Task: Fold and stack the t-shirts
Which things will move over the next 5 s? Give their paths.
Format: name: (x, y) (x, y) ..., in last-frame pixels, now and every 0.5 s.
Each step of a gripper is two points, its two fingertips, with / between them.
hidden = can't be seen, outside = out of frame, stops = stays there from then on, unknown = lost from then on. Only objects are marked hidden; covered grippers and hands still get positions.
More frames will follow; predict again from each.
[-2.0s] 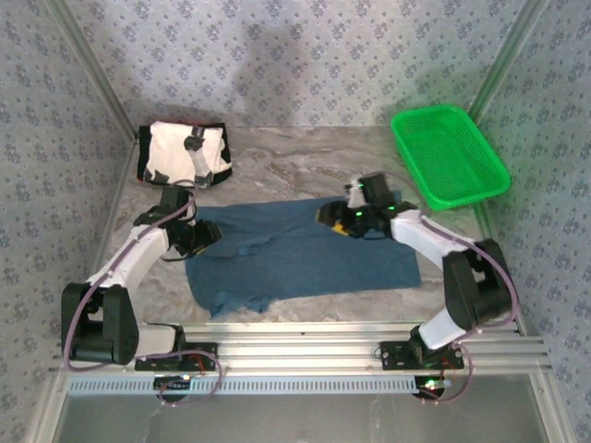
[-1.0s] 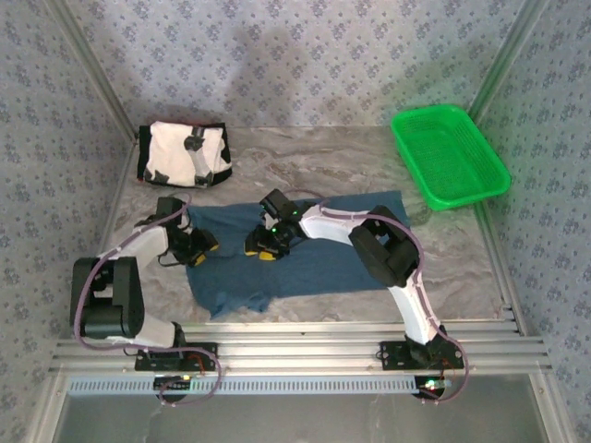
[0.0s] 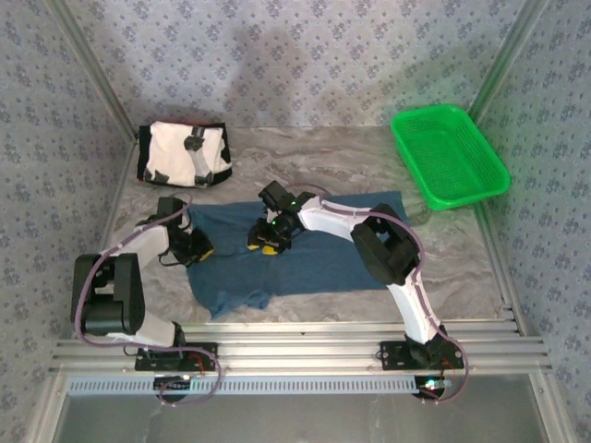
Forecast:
blue t-shirt: (295, 249) (295, 249) (295, 249) (295, 249) (295, 249) (295, 249) (295, 249) (295, 249) (295, 247) (295, 235) (295, 222)
robot's left gripper: (209, 253)/(210, 251) (207, 247)/(208, 246) (207, 247)/(208, 246) (205, 247)/(206, 245) (206, 255)/(208, 254) (211, 268)/(212, 267) (216, 278)/(217, 276) (212, 288)/(219, 280) (204, 243)/(217, 229) (215, 235)/(228, 224) (221, 205)/(233, 195)
robot's right gripper: (252, 246)/(265, 251) (251, 241)/(262, 245) (251, 244)/(261, 247) (257, 247)/(258, 248) (260, 248)/(260, 248) (266, 258)/(267, 258) (270, 262)/(271, 262) (269, 262)/(278, 264) (302, 222)/(324, 227) (355, 222)/(376, 232) (358, 196)/(377, 207)

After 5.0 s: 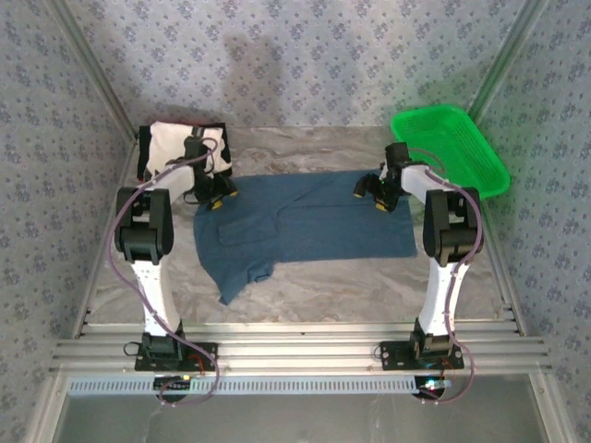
robot's left gripper: (221, 203)/(233, 193) (201, 167)/(218, 154) (211, 281)/(227, 266) (222, 304)/(237, 290) (226, 290)/(237, 277) (231, 271)/(233, 269) (225, 273)/(226, 272) (225, 263)/(226, 261) (224, 260)/(225, 258) (220, 272)/(222, 270) (225, 247)/(227, 245)
robot's right gripper: (358, 194)/(377, 205) (386, 167)/(408, 179) (400, 239)/(418, 256) (399, 247)/(414, 262) (400, 247)/(412, 260) (406, 254)/(411, 259) (402, 249)/(410, 258) (401, 230)/(409, 238) (402, 235)/(403, 235) (401, 233)/(401, 233) (396, 224)/(397, 225)

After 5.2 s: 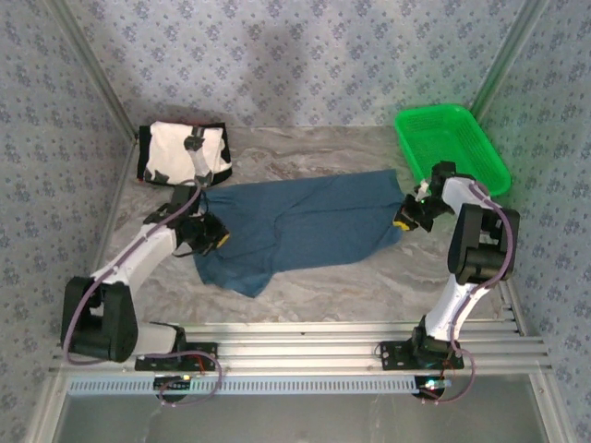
robot's left gripper: (224, 238)/(226, 236) (206, 245)/(217, 229) (200, 285)/(207, 272) (204, 267)/(211, 255) (209, 260)/(218, 250) (215, 270)/(224, 260) (218, 283)/(228, 273) (219, 299)/(229, 290) (226, 297)/(229, 294) (205, 261)/(205, 261) (205, 247)/(205, 247)

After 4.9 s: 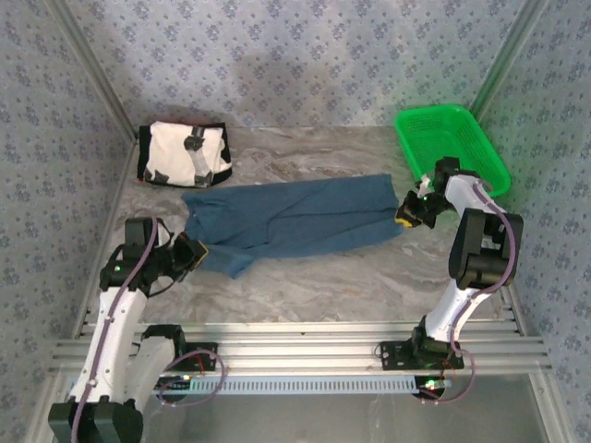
blue t-shirt: (285, 221) (284, 211) (284, 210) (288, 209) (290, 208) (291, 208) (294, 207) stops
robot's left gripper: (205, 251)/(205, 251) (204, 231)/(204, 231) (204, 209)/(204, 209) (208, 199)/(208, 199) (211, 203)/(211, 203) (211, 200)/(211, 200) (210, 200)/(215, 195) (190, 181)/(200, 165) (233, 239)/(246, 222) (239, 234)/(247, 216) (243, 220)/(246, 213)
robot's right gripper: (397, 220)/(397, 221) (398, 198)/(399, 199) (395, 196)/(396, 197) (397, 195)/(398, 195) (394, 191)/(394, 192) (395, 190)/(396, 191) (390, 182)/(398, 186) (380, 166)/(392, 174) (353, 198)/(372, 210) (345, 200)/(364, 209) (344, 202)/(364, 210)

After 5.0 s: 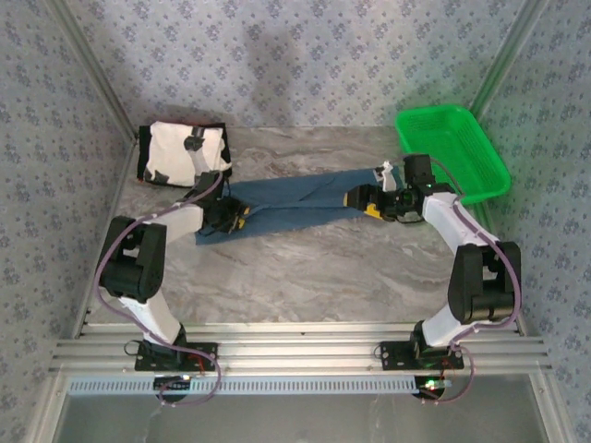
blue t-shirt: (295, 203) (295, 203) (295, 203) (295, 203) (295, 203) (293, 205) (290, 208) (288, 212) (287, 221) (285, 231) (285, 240)
robot's left gripper: (243, 220)/(246, 213) (244, 219)/(246, 215) (253, 195)/(253, 195) (259, 191)/(260, 191) (258, 179)/(272, 172) (224, 217)/(235, 202) (213, 239)/(217, 230) (191, 257)/(195, 248) (185, 268)/(191, 259) (184, 274)/(190, 264) (184, 277)/(191, 267)
robot's right gripper: (344, 203)/(364, 211) (345, 206)/(364, 214) (345, 210)/(364, 218) (344, 212)/(363, 221) (339, 216)/(359, 224) (335, 218)/(355, 226) (336, 213)/(360, 221) (343, 196)/(369, 204) (349, 203)/(377, 212) (358, 221)/(386, 231) (369, 257)/(399, 270)

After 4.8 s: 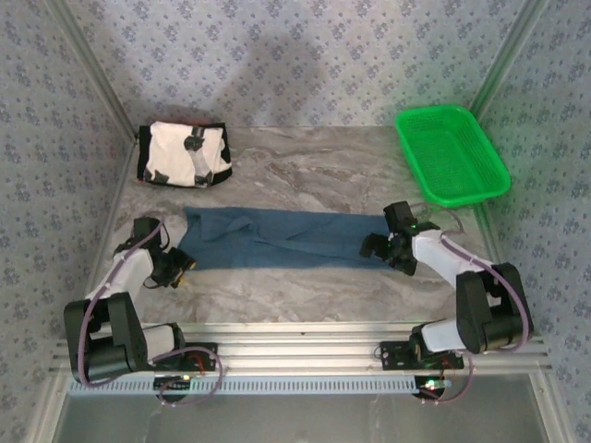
robot's left gripper: (184, 277)/(191, 266) (187, 257)/(193, 243) (192, 236)/(197, 223) (201, 235)/(208, 223) (207, 225)/(212, 215) (212, 208)/(212, 208) (210, 203)/(212, 198) (211, 194)/(211, 179) (182, 185)/(181, 167) (202, 230)/(202, 230) (198, 251)/(198, 251)
robot's right gripper: (367, 254)/(397, 266) (362, 248)/(392, 261) (345, 244)/(373, 252) (343, 244)/(370, 252) (343, 244)/(370, 252) (344, 245)/(371, 253) (343, 243)/(370, 252) (340, 244)/(367, 252) (327, 242)/(353, 249) (276, 219)/(284, 221) (262, 234)/(274, 239)

